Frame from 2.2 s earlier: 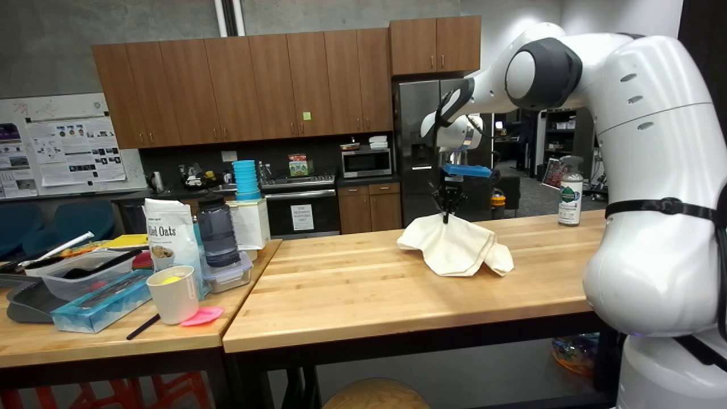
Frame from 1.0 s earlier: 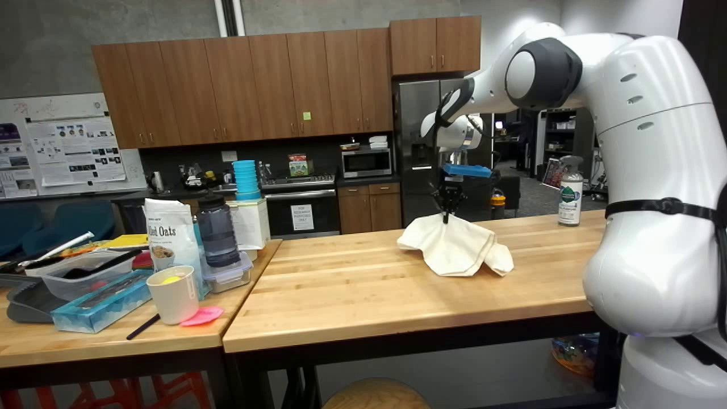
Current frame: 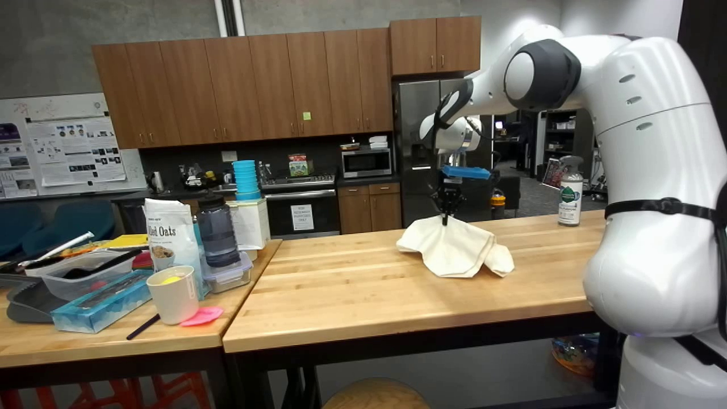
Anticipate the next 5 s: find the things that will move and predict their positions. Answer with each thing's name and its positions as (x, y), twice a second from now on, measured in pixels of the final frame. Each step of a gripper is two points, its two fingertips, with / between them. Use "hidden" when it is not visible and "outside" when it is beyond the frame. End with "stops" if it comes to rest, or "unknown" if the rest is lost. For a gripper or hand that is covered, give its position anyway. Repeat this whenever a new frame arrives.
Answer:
cream cloth towel: (454, 245) (481, 232) (508, 219) (517, 217) (492, 236) (461, 251) (433, 258) (440, 258) (475, 248) (524, 232) (573, 216)
gripper: (447, 226)/(446, 226) (463, 222)/(462, 222) (505, 195)/(504, 196) (528, 187)/(526, 187) (497, 211)/(496, 211) (448, 233)/(447, 234) (419, 242)/(418, 243) (423, 244)/(422, 245) (463, 233)/(462, 233) (518, 217)/(516, 217) (583, 192)/(581, 193)

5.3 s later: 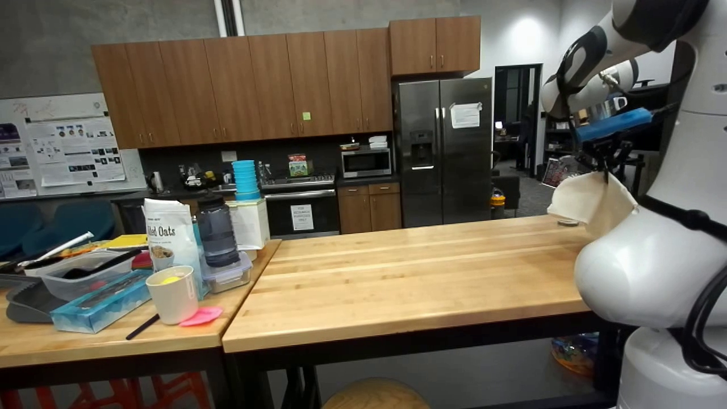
cream cloth towel: (599, 208) (578, 217) (531, 230) (485, 242) (453, 245) (434, 247) (443, 246) (470, 242) (498, 239) (504, 236) (504, 229)
gripper: (612, 182)/(610, 183) (583, 195)/(582, 195) (523, 205)/(522, 206) (462, 225)/(461, 225) (426, 239)/(425, 239) (407, 246)/(407, 247) (423, 238)/(422, 239) (454, 229)/(453, 229) (485, 219)/(483, 219) (493, 214)/(492, 215) (499, 205)/(498, 205)

